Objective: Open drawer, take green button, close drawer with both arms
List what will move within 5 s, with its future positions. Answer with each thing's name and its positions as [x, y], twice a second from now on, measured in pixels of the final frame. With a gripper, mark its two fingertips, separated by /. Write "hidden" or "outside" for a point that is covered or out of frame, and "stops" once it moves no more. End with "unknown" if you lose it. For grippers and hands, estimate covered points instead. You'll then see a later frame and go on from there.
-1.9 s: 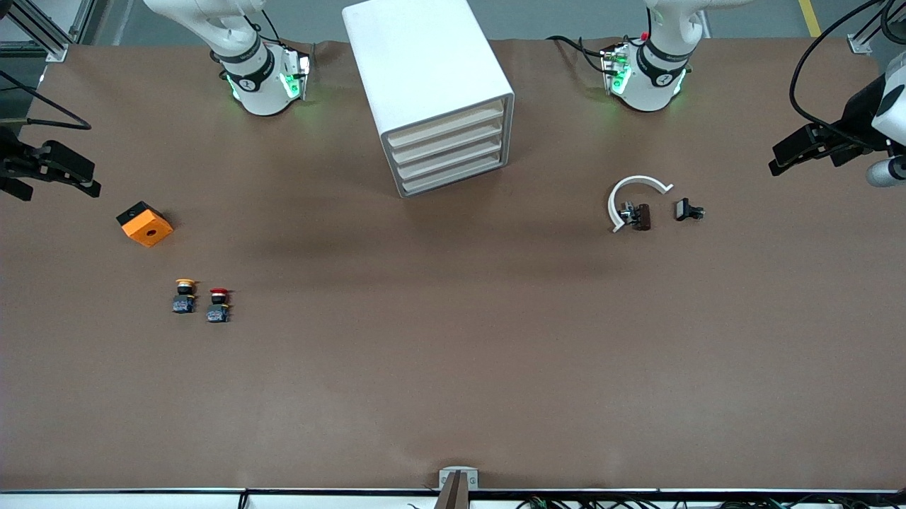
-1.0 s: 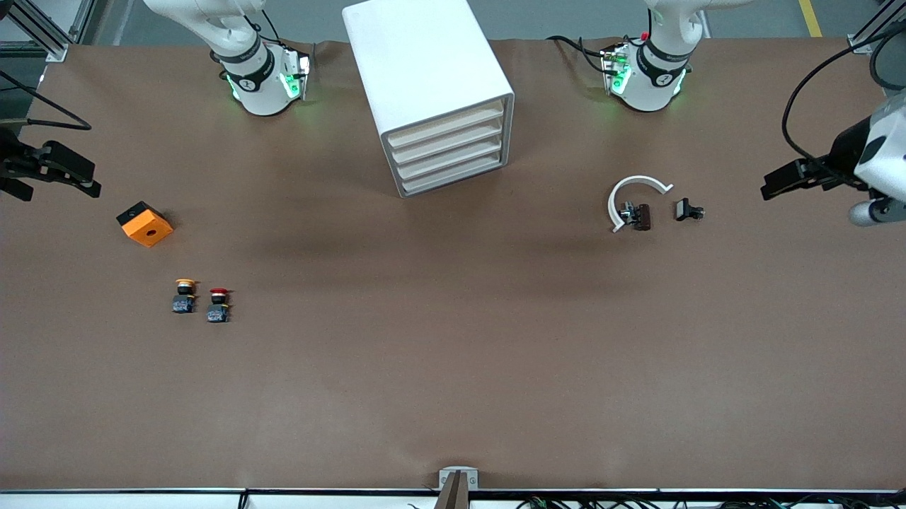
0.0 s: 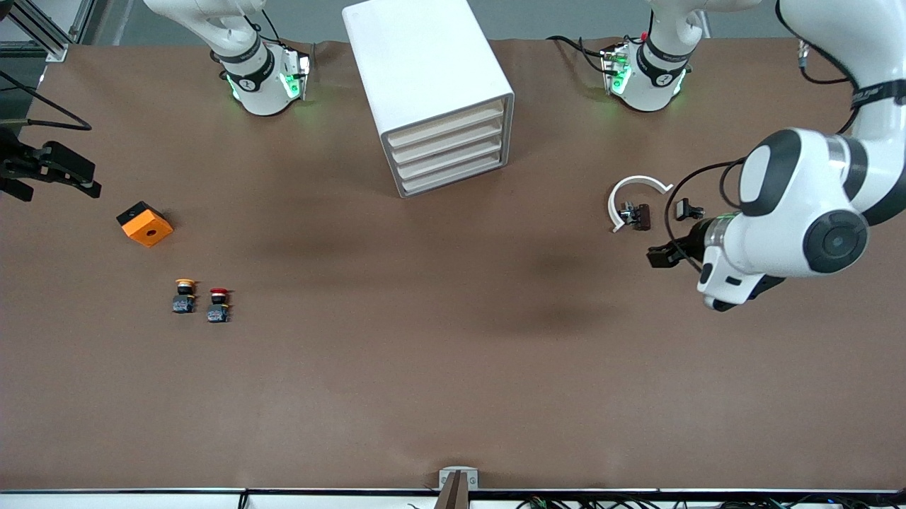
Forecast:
robot's left gripper: [652, 251]/[693, 229] [601, 272]/[630, 242] [552, 273]/[566, 237] [513, 260]/[518, 223] [486, 237]/[484, 203] [461, 203]/[455, 171] [463, 200]/[456, 172] [458, 191]/[454, 165] [447, 181]/[444, 160] [442, 171]/[439, 155] [441, 166]/[440, 159]

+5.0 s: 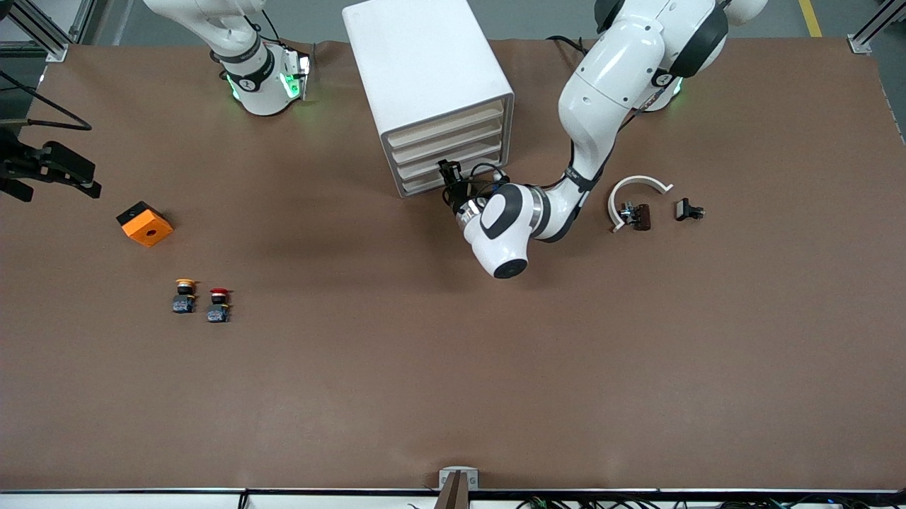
green push button: hidden [444, 156] [450, 168] [458, 189] [462, 197] [462, 197] [462, 197] [462, 197] hidden hidden hidden
white drawer: [439, 133] [442, 141] [448, 157] [457, 178] [460, 185] stops
robot's left gripper: [441, 166]/[440, 159] [442, 171]/[442, 168] [451, 195]/[450, 191] [462, 221]/[461, 217] [474, 249]/[471, 226] [525, 280]/[531, 241] [586, 297]/[604, 258] [634, 293]/[670, 263] [675, 279]/[721, 260] [689, 264]/[737, 251] [631, 252]/[676, 247]
robot's right gripper: [33, 195]/[96, 192] [40, 197]/[103, 193] [111, 222]/[170, 223] [184, 228]/[237, 240] [309, 195]/[356, 214] [383, 184]/[421, 207] [420, 202]/[453, 225] [424, 204]/[455, 228] [437, 191]/[467, 214] [438, 193]/[467, 216] [451, 201]/[466, 212]

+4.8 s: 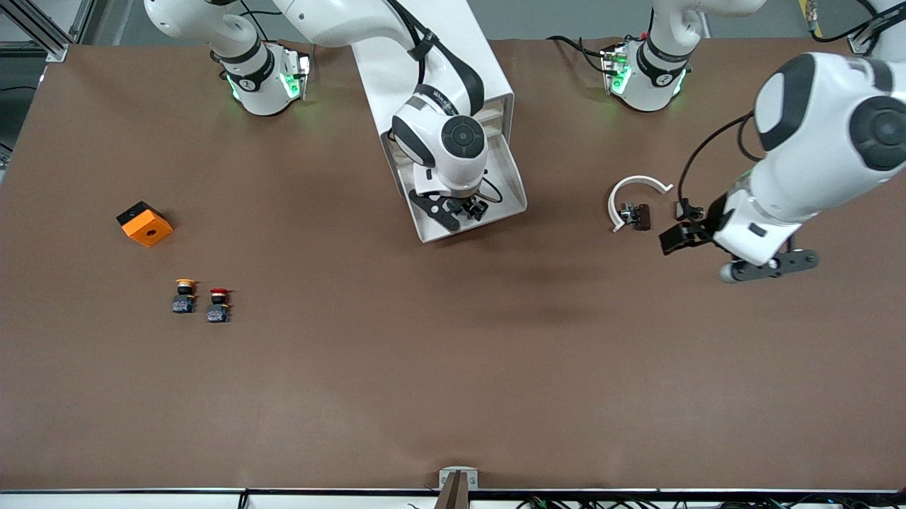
green push button: hidden hidden hidden [348, 234] [288, 270] [243, 300] [247, 303] stops
white drawer: [460, 185] [460, 185] [460, 185] [460, 185] [455, 173] [449, 158] [442, 140] [440, 135] stops
robot's left gripper: [665, 250]/[712, 241] [595, 256]/[638, 250] [535, 253]/[574, 245] [493, 248]/[530, 240] [471, 234]/[505, 225] [451, 206]/[485, 197] [440, 185]/[473, 176] [432, 175]/[465, 164] [436, 195]/[469, 182] [496, 267]/[530, 250] [585, 294]/[624, 277]
robot's right gripper: [443, 195]/[469, 215] [452, 202]/[464, 212] [423, 211]/[436, 221] [332, 243]/[350, 247] [254, 286]/[273, 285] [233, 311]/[250, 310] [235, 312]/[252, 310] [240, 310]/[256, 310] [241, 310]/[259, 309] [226, 300]/[264, 299] [205, 267]/[248, 266]

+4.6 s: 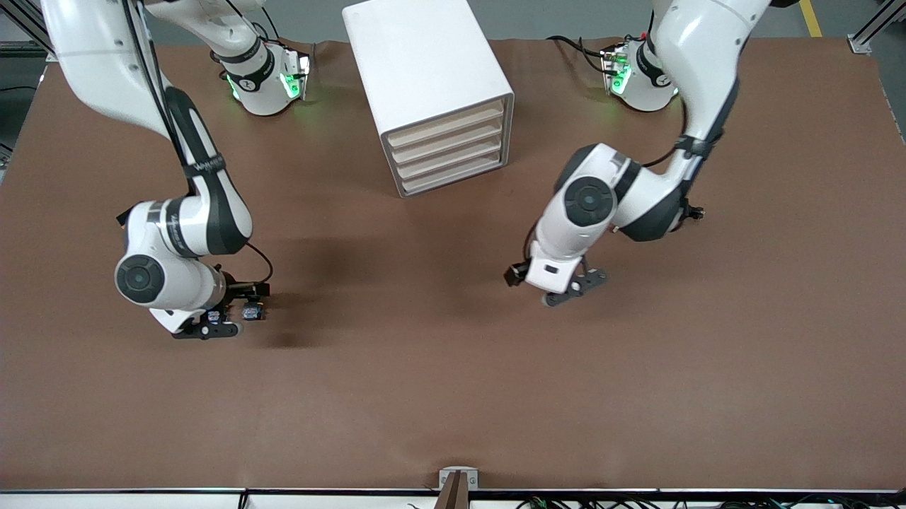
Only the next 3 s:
robot's left gripper: [514, 279]/[549, 261] [611, 295]/[652, 279] [710, 271]/[760, 256] [764, 214]/[825, 207] [775, 174]/[835, 171] [763, 160]/[822, 159] [763, 162]/[822, 160]
robot's right gripper: [222, 294]/[261, 293] [195, 255]/[240, 255] [139, 203]/[191, 202] [78, 196]/[135, 193] [40, 194]/[100, 193] [26, 182]/[89, 180] [32, 185]/[95, 182]

